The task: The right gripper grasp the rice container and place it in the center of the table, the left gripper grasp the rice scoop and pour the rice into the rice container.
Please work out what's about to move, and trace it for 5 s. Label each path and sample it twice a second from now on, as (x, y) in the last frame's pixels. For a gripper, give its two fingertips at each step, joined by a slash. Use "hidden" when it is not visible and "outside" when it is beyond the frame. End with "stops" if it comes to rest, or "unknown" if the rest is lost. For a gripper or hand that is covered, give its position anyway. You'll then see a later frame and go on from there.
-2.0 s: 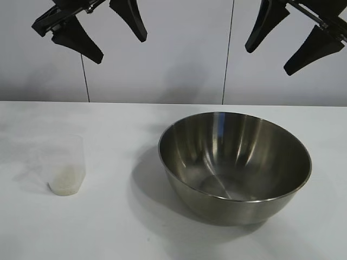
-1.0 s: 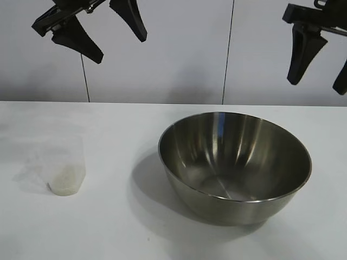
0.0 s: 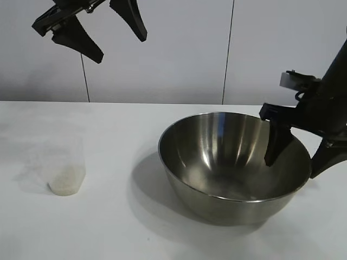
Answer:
stainless steel bowl: (235, 168) (228, 156) (215, 133) (180, 138) (173, 161) (172, 169) stops
robot's left gripper: (106, 59)/(134, 45) (106, 59)/(134, 44) (106, 59)/(134, 44) (107, 58)/(134, 43) (107, 58)/(134, 43) (107, 58)/(134, 43) (107, 58)/(134, 43) (107, 58)/(134, 43) (107, 56)/(135, 41) (108, 52)/(135, 38) (42, 70)/(73, 65)
robot's right gripper: (279, 167)/(305, 175) (281, 177)/(282, 178) (264, 155)/(265, 155) (236, 155)/(237, 156) (228, 178)/(229, 178) (217, 172)/(236, 181) (257, 124)/(277, 133) (270, 76)/(289, 87) (268, 73)/(287, 84) stops

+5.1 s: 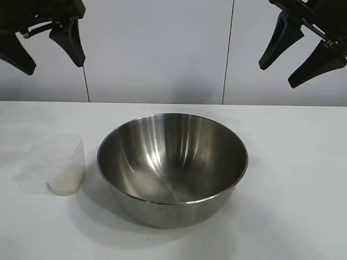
robot's left gripper: (38, 73)/(69, 68) outside/(20, 112) outside/(4, 156) outside/(17, 208) outside/(22, 180) outside/(22, 200) (4, 190)/(32, 198) (0, 173)/(28, 179) (10, 173)/(35, 180) (11, 174)/(37, 180) (16, 168)/(42, 169)

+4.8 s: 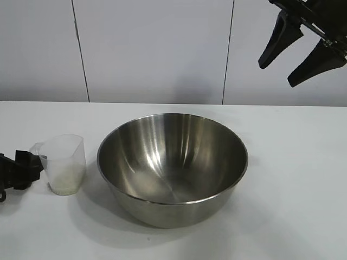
clear plastic rice scoop: (61, 164) (59, 163) (56, 157) (53, 149) (53, 120) (81, 90) (133, 100) (139, 107) (142, 98) (150, 89) (161, 94)
robot's left gripper: (15, 171)/(40, 173) (17, 166)/(42, 166) (29, 167)/(36, 167) (35, 167)/(35, 167) (33, 123)/(33, 123) (51, 83)/(51, 83) (131, 83)/(131, 83) (125, 93)/(125, 93) (138, 77)/(139, 77) (147, 45)/(147, 45) (178, 51)/(177, 52)

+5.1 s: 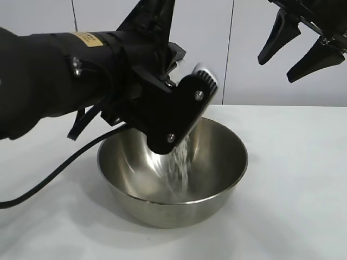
clear plastic rice scoop: (164, 96) (161, 98) (159, 99) (147, 78) (81, 53) (21, 55) (13, 92) (48, 114) (62, 145) (61, 156) (68, 157)
robot's left gripper: (181, 55)/(181, 56) (185, 70)/(185, 71) (181, 73)/(180, 74) (126, 56)/(127, 56) (53, 52)/(53, 52) outside outside (26, 124)/(26, 124) (46, 145)/(46, 145) (43, 152)/(44, 152) (31, 170)/(46, 174)

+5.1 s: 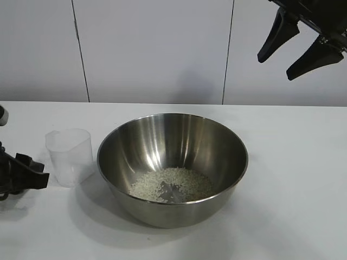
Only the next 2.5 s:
robot's left gripper: (25, 178)/(40, 182) (2, 124)/(19, 124) (47, 54)/(65, 53) (99, 81)/(116, 77) (108, 73)/(129, 65) (110, 72)/(132, 62)
robot's right gripper: (265, 65)/(284, 76) (265, 65)/(284, 76) (265, 65)/(284, 76) (262, 70)/(281, 81) (261, 71)/(280, 82) (261, 69)/(280, 80)

